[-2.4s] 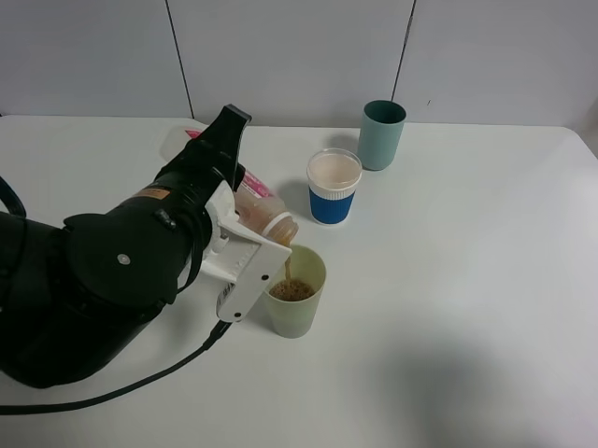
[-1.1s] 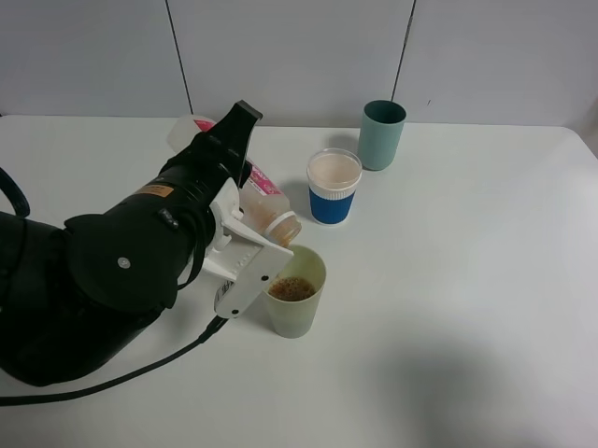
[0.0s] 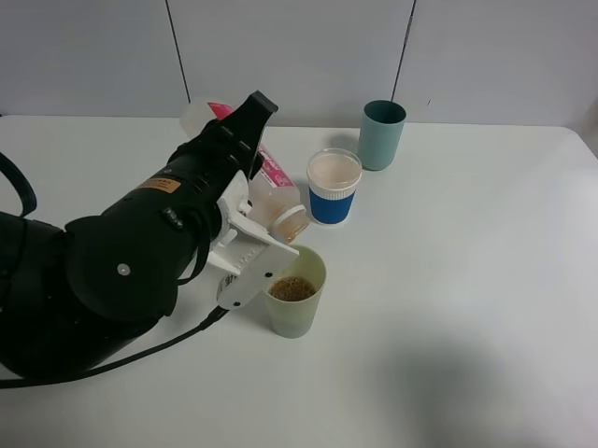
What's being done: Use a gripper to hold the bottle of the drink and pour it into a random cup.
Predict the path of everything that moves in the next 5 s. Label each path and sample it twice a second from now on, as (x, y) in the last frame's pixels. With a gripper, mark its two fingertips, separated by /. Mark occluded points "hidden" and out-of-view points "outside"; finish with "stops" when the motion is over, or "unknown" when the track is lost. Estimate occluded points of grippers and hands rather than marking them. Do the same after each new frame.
clear plastic drink bottle with pink label: (243, 165) (240, 171) (243, 179) (228, 144) (169, 71) (108, 51) (100, 50) (120, 78) (133, 108) (142, 138) (152, 168)
black two-finger gripper: (260, 160)/(221, 190) (256, 163)/(221, 196) (249, 157)/(228, 206) (232, 127)/(218, 165) (190, 94)/(163, 73) (133, 63)/(103, 54) (125, 68)/(96, 56) (145, 101)/(117, 85) (155, 127)/(129, 112) (163, 154)/(137, 139) (173, 182)/(147, 166)

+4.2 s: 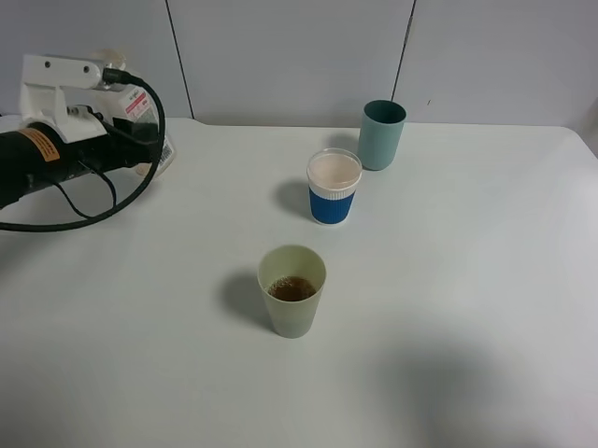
clear plastic drink bottle with pink label: (136, 119) (146, 148) (158, 171) (170, 177) (178, 186) (185, 193) stops
black two-finger gripper: (157, 135)/(131, 121) (167, 163)/(140, 148) (177, 187)/(150, 170) (185, 196)/(158, 178) (193, 203)/(165, 186) (199, 209)/(170, 191) (213, 219)/(165, 182) (215, 219)/(158, 176) (188, 193)/(130, 158) (114, 146)/(56, 128) outside

